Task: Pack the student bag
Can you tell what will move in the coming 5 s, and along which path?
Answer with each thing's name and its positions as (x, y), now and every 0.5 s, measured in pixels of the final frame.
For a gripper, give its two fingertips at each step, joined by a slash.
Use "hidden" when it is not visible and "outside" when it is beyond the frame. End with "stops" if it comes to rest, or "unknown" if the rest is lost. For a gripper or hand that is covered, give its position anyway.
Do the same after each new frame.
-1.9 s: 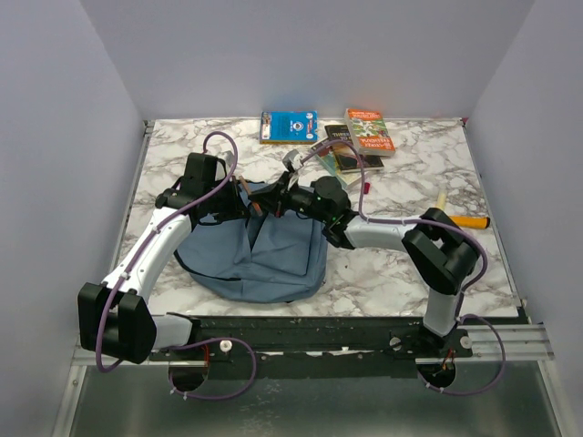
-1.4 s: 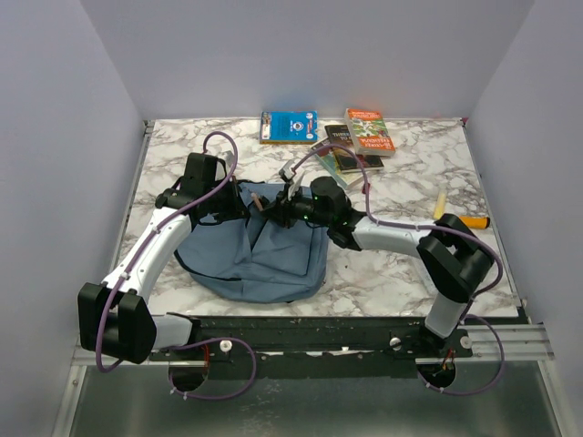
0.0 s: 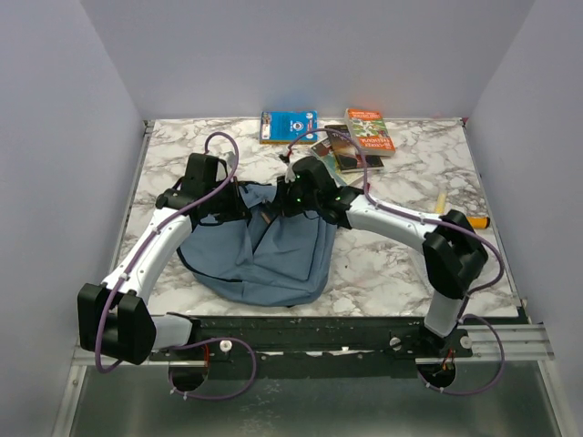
small red and white bottle: (366, 188) hidden hidden hidden hidden (338, 182) (274, 205) (263, 218) hidden hidden hidden
robot's right gripper: (270, 209)/(271, 208) (320, 181)/(340, 181) (355, 193)/(374, 196) (357, 188)/(369, 190) (364, 193)/(365, 193) (331, 183)/(332, 183) (275, 218)/(275, 218) (261, 222)/(265, 222) (270, 216)/(278, 215) (362, 182)/(382, 188) (430, 191)/(449, 205)

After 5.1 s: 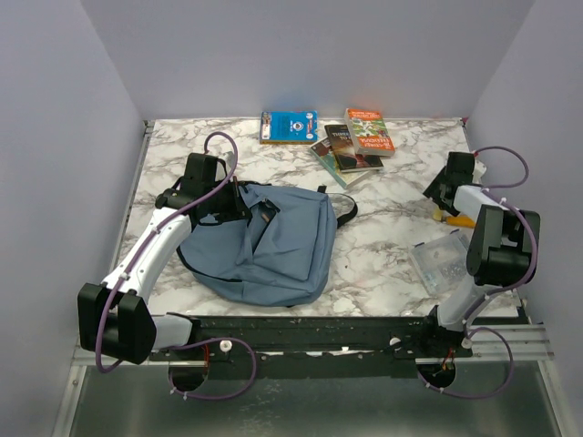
yellow highlighter: (440, 205) (437, 203) (418, 192) (358, 199) (298, 215) (263, 225) (261, 225) (265, 220) (266, 219) (266, 218) hidden
robot's right gripper: (432, 197)/(448, 208) (436, 205)/(441, 209) (414, 192)/(418, 195) (307, 203)/(310, 204) (262, 227)/(265, 229) (263, 229)/(266, 232) (254, 216)/(261, 224) (257, 211)/(269, 213) (281, 195)/(289, 189) (276, 211)/(282, 204) (267, 214)/(272, 207)

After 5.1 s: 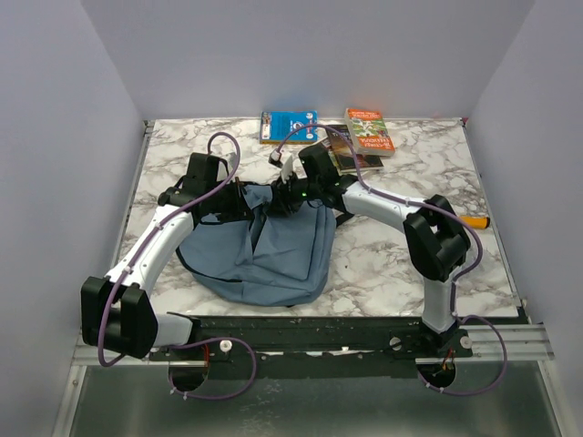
robot's left gripper: (254, 216)/(254, 216) (248, 214)/(267, 209) (257, 193)/(271, 183) (265, 198)/(271, 195) (270, 198)/(270, 198) (269, 197)/(269, 197) (254, 195)/(254, 195) (254, 197)/(254, 197) (241, 191)/(253, 184) (215, 212)/(241, 198) (210, 203)/(227, 195)
robot's right gripper: (266, 214)/(271, 208) (268, 209)/(268, 209) (269, 207)/(269, 207) (268, 211)/(268, 211) (266, 214)/(266, 214) (274, 226)/(274, 226) (271, 254)/(271, 254) (280, 272)/(280, 272) (290, 253)/(308, 243) (317, 271)/(338, 266) (318, 264)/(335, 261)

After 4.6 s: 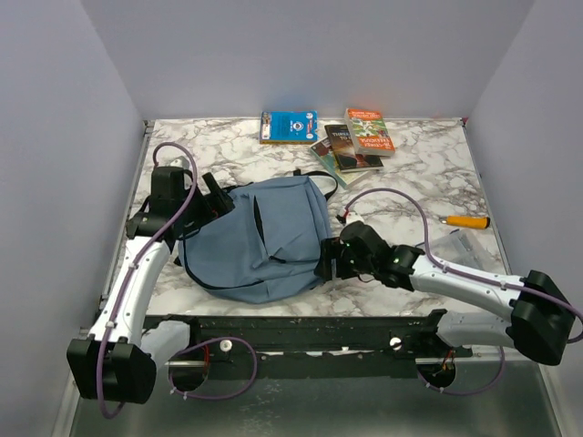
blue backpack: (256, 241) (257, 241) (257, 240) (258, 239) (259, 242) (261, 246) (271, 255) stops
robot's left gripper: (206, 218)/(234, 205) (214, 200)/(228, 192) (223, 204)/(233, 193) (222, 203)/(229, 195) (226, 194)/(226, 194) (204, 214)/(204, 214) (215, 224)/(215, 224) (200, 226)/(220, 208) (188, 202)/(211, 182) (200, 208)/(221, 191) (216, 217)/(234, 203)
robot's right gripper: (316, 270)/(337, 267) (317, 260)/(334, 256) (310, 237)/(329, 233) (294, 226)/(309, 222) (295, 216)/(311, 214) (306, 217)/(315, 220) (293, 202)/(311, 202) (252, 219)/(267, 213) (226, 229)/(236, 224) (217, 233)/(223, 229) (220, 240)/(220, 240)

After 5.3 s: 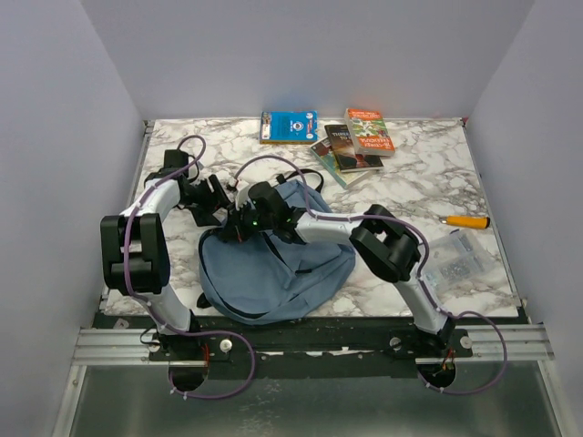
blue backpack: (274, 256) (274, 256) (278, 255) (274, 247) (277, 232) (278, 228) (273, 226) (268, 225) stops
robot's left gripper: (222, 221)/(237, 210) (215, 221)/(237, 209) (234, 222)/(237, 220) (227, 217)/(227, 217) (222, 202)/(223, 201) (200, 225)/(216, 210) (220, 265)/(232, 252) (210, 246)/(210, 246) stops
robot's right gripper: (219, 239)/(219, 239) (217, 235)/(217, 235) (216, 235)/(216, 235) (210, 250)/(210, 250) (244, 305)/(244, 305) (241, 294)/(241, 294) (242, 292)/(242, 292) (272, 284)/(272, 284) (295, 278)/(298, 276) (249, 284)/(258, 270) (246, 275)/(246, 275)

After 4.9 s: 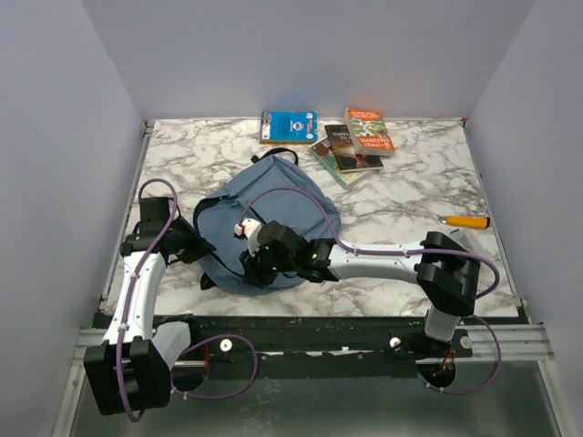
blue backpack: (267, 226) (272, 229) (278, 231) (281, 235) (279, 243) (259, 244) (241, 247) (210, 244) (223, 252) (234, 258) (238, 256)
robot's left gripper: (214, 247)/(214, 247) (203, 241)/(223, 227) (225, 227)/(248, 234) (260, 240)/(275, 266) (268, 251)/(275, 263) (234, 235)/(234, 235) (213, 228)/(213, 228) (253, 226)/(253, 226) (272, 208)/(272, 208) (279, 210)/(279, 210) (271, 228)/(290, 236)
robot's right gripper: (244, 280)/(248, 274) (251, 274)/(251, 274) (271, 253)/(271, 253) (286, 268)/(286, 268) (291, 272)/(291, 272) (288, 251)/(301, 240) (278, 239)/(295, 244) (250, 167)/(270, 169) (303, 219)/(323, 220) (284, 228)/(288, 229) (269, 212)/(271, 216)

